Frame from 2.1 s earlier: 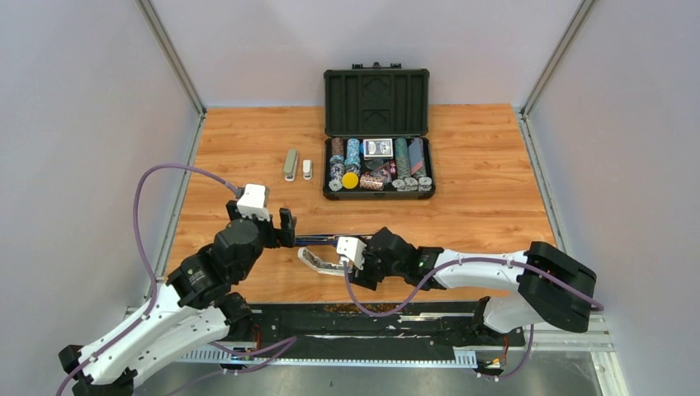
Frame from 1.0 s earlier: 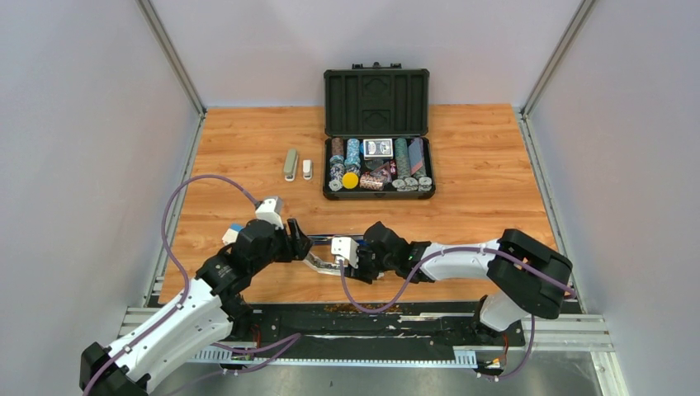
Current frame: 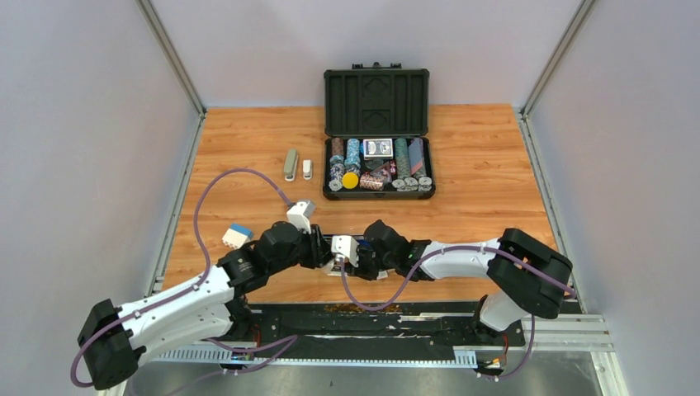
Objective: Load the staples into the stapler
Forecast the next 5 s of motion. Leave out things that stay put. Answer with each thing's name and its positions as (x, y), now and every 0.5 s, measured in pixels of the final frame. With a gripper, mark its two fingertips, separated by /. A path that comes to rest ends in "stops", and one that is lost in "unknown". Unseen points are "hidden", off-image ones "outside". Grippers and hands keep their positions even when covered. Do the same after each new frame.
white stapler: (342, 266) (344, 266) (345, 267) (345, 267) (345, 267) (345, 267) (345, 267) (344, 266) (340, 261) (379, 242) (423, 220)
robot's left gripper: (332, 251)/(338, 252) (332, 251)/(343, 252) (329, 249)/(346, 252) (284, 218)/(314, 226) (251, 215)/(284, 224) (243, 215)/(277, 222) stops
robot's right gripper: (347, 273)/(348, 267) (346, 275)/(347, 263) (347, 271)/(350, 254) (353, 263)/(358, 243) (352, 265)/(355, 247) (357, 269)/(357, 259) (357, 271)/(358, 262) (357, 270)/(357, 261) (353, 265)/(354, 255) (396, 206)/(404, 199) (460, 207)/(469, 207)

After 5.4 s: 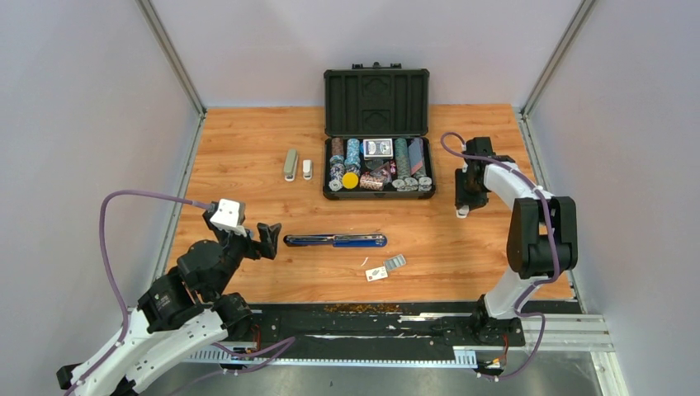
white staple box sleeve: (376, 273) (376, 273) (376, 273) (376, 273) (376, 273) (376, 273) (376, 273) (368, 283) (356, 296) stops
robot's right gripper: (459, 207)/(468, 207) (433, 196)/(460, 193) (382, 227)/(401, 212) (363, 251)/(378, 233) (353, 269)/(366, 249) (379, 253)/(392, 244) (385, 262)/(394, 257) (382, 265)/(390, 260) (386, 264)/(389, 262) (391, 257)/(394, 255) (390, 261)/(394, 259)

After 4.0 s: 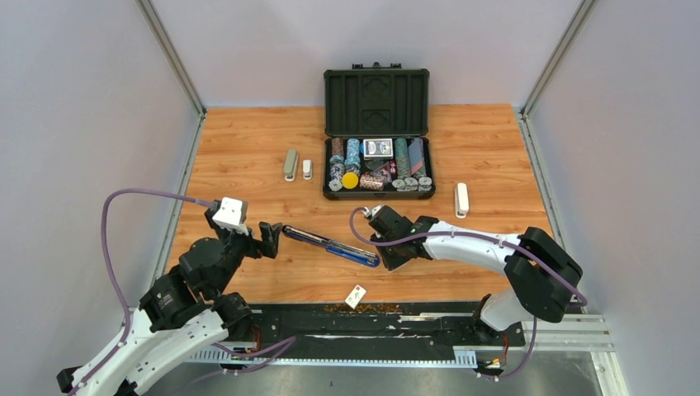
robot's right gripper: (386, 264)/(390, 262) (391, 257)/(394, 255) (390, 261)/(394, 259) (390, 264)/(394, 261) (390, 263)/(393, 261) (388, 256)/(391, 254) (385, 239)/(387, 237) stops

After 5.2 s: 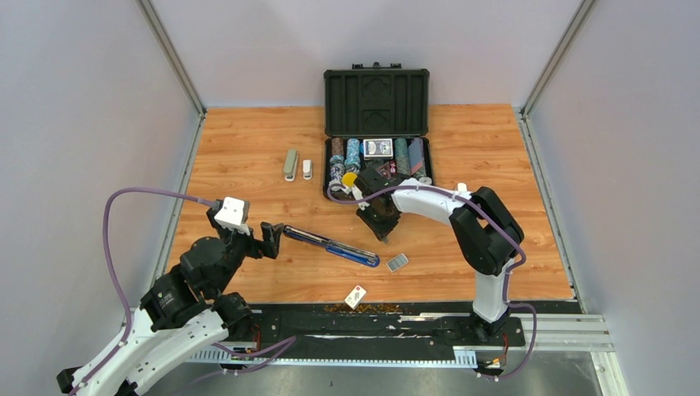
robot's right gripper: (380, 237)/(384, 234) (381, 234)/(383, 232) (364, 234)/(366, 231) (356, 244)/(357, 240) (355, 248)/(356, 244) (354, 249)/(355, 245) (355, 251)/(356, 248) (354, 251)/(356, 248) (354, 254)/(359, 241) (360, 257)/(368, 240) (362, 262)/(370, 246)

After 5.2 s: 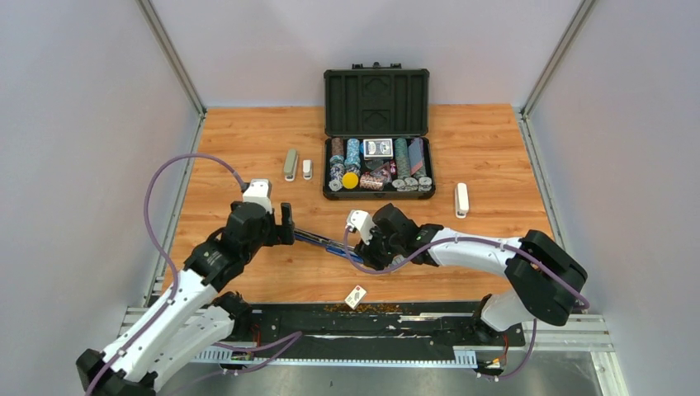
blue stapler: (332, 247) (332, 247) (332, 247) (332, 246) (333, 245) (336, 243) (343, 244) (348, 246) stops
robot's left gripper: (260, 223)/(292, 224) (266, 232)/(294, 221) (274, 230)/(297, 217) (283, 228)/(292, 222) (282, 220)/(290, 214) (291, 216)/(299, 210) (312, 216)/(323, 210) (329, 224)/(343, 220) (344, 236)/(359, 233) (346, 253)/(365, 251) (319, 240)/(345, 237)

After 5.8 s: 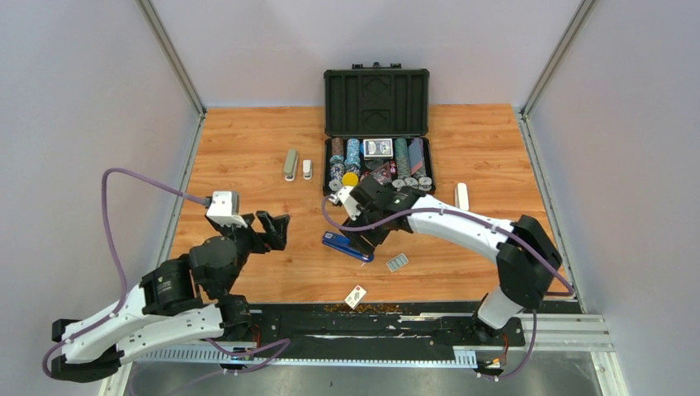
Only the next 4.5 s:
blue stapler: (349, 247) (349, 247) (349, 247) (349, 247) (349, 247) (355, 241) (384, 229) (421, 220) (434, 215) (446, 210)
robot's left gripper: (255, 214)/(288, 215) (234, 215)/(269, 218) stops
robot's right gripper: (361, 250)/(373, 234) (361, 252)/(367, 243) (362, 253)/(367, 245) (363, 254)/(367, 247) (364, 256)/(368, 249) (362, 252)/(367, 244) (381, 229)/(388, 223) (422, 225)/(431, 221) (444, 224)/(453, 223) (445, 212)/(454, 212)

